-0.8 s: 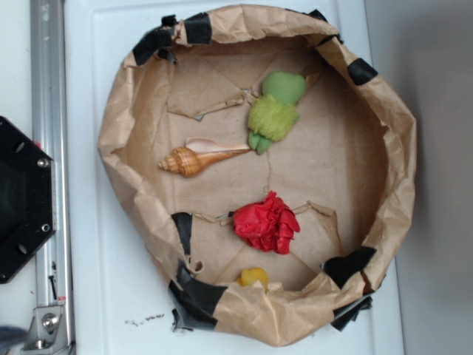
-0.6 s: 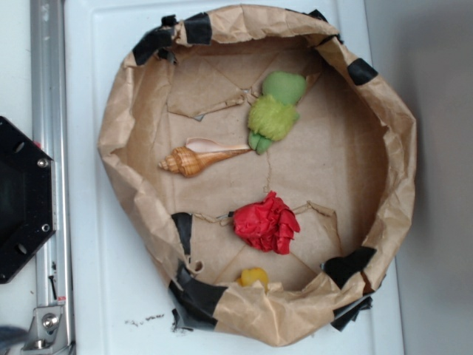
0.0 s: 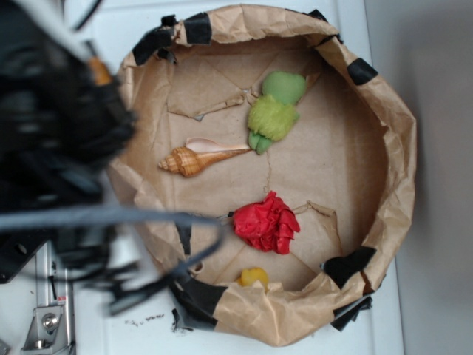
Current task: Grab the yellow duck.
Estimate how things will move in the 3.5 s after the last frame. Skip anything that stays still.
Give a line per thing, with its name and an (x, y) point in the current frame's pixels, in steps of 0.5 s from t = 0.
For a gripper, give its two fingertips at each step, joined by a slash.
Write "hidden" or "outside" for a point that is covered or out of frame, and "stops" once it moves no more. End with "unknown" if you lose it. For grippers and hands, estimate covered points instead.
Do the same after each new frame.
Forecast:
yellow rubber duck: (253, 281) (253, 281) (253, 281) (253, 281) (252, 283) (251, 284) (245, 250) (238, 207)
robot's right gripper: (82, 140)/(113, 236) (199, 167)/(253, 229) (207, 196)/(256, 253) (204, 214)/(251, 269) (241, 254)/(286, 313) (251, 275)/(289, 331) (231, 279)/(249, 309) (245, 196)/(259, 222)

